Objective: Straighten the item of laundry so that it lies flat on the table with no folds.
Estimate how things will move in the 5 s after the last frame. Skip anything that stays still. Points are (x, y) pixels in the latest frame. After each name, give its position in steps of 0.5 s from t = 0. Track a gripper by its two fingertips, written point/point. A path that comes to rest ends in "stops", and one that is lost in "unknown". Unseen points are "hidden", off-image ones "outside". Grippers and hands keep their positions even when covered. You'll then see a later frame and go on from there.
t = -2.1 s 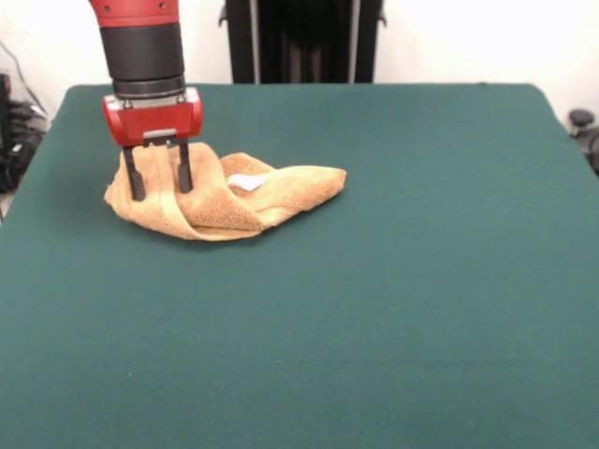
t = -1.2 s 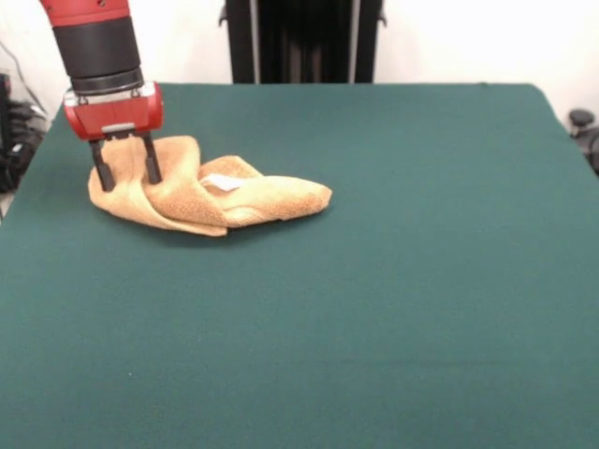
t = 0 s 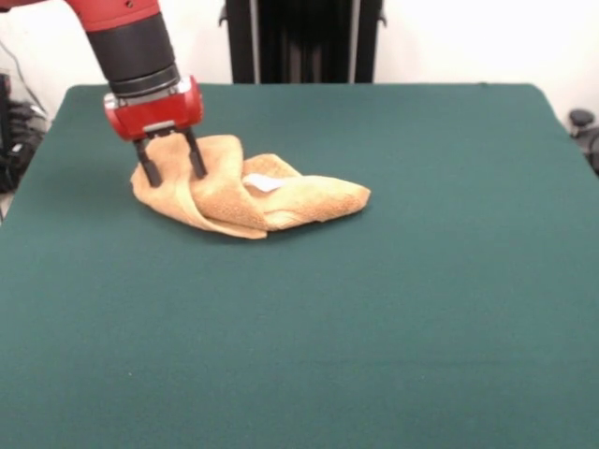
orange towel: (235, 186) (265, 184) (298, 182) (319, 181) (345, 178) (350, 175) (352, 169) (345, 163) (329, 154) (313, 139) (292, 123)
gripper: (200, 176)/(169, 183) (227, 171)/(197, 180) (262, 166)/(232, 176) (285, 162)/(256, 172) (310, 156)/(281, 166) (294, 159)/(291, 160) (291, 152)/(291, 152) (288, 139)/(287, 139) (270, 121)/(270, 121) (257, 98)/(256, 98) (242, 76)/(241, 76)

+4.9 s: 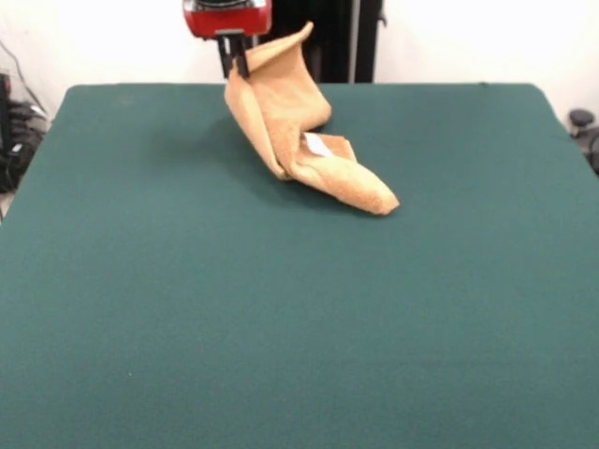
orange towel: (295, 124) (269, 110) (250, 109) (232, 111) (236, 92) (236, 56) (221, 40) (210, 27) (218, 19) (230, 13) (249, 7)
gripper: (242, 76)/(242, 77) (221, 54)/(220, 54) (195, 55)/(195, 55) (176, 60)/(176, 60) (188, 29)/(188, 29) outside outside outside outside outside outside

